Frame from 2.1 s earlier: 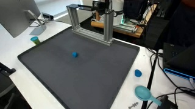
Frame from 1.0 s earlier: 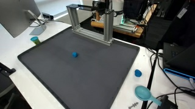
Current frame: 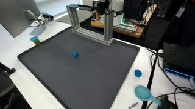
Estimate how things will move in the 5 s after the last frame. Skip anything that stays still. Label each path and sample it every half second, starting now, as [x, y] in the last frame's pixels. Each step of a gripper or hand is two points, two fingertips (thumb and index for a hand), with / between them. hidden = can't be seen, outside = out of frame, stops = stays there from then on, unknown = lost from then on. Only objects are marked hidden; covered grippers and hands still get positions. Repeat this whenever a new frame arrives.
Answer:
gripper: outside outside outside outside outside outside/[101, 1] [93, 2]/[101, 4] [93, 3]/[101, 5] [94, 4]/[101, 6] stops

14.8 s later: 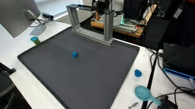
wooden roller: [98, 22] [98, 22] [91, 22] [83, 22] [79, 28] [76, 34] [73, 41] [71, 46] [71, 46] [72, 47] [72, 49]
gripper: [94, 5]/[99, 5] [95, 5]/[99, 5] [92, 4]/[97, 4] [80, 2]/[85, 3] [75, 6]/[80, 7] [74, 10]/[79, 10] [67, 23]/[72, 24] [66, 30]/[69, 32] [65, 29]/[68, 31] [67, 32]/[70, 34] [67, 34]/[70, 36]

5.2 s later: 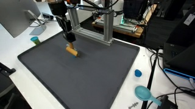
wooden roller: [72, 50] [73, 51] [73, 52] [72, 53] [72, 53] [72, 54] [69, 54] [67, 49] [71, 47] [76, 50] [75, 50]
gripper: [66, 34]/[70, 36] [67, 35]/[70, 37] [67, 36]/[70, 39] [67, 37]/[69, 39] [67, 37]/[69, 39] [67, 39]/[69, 41] [66, 39]/[68, 42] [59, 30]/[61, 32] [65, 31]/[69, 32] [69, 35]/[73, 37] [68, 34]/[72, 36]

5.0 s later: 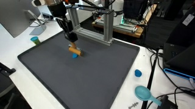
wooden roller: [75, 50] [70, 48] [72, 51] [73, 52] [73, 52] [73, 52] [75, 51] [77, 50] [83, 45] [81, 46] [76, 48]
blue play dough lump: [76, 55] [76, 55] [76, 55] [76, 55] [76, 55] [76, 55] hidden [77, 52] [86, 45] [88, 44] [89, 44]
human hand: outside outside outside outside [189, 1]/[185, 5] [188, 4]/[184, 8] [186, 6]/[182, 11] [185, 7]/[180, 12] outside outside outside
gripper: [68, 34]/[72, 36] [63, 32]/[66, 34] [66, 36]/[69, 38] [66, 36]/[70, 39] [66, 38]/[69, 40] [67, 37]/[70, 40] [67, 37]/[71, 40] [68, 36]/[72, 39] [75, 36]/[78, 38] [69, 36]/[72, 38] [66, 34]/[69, 37]

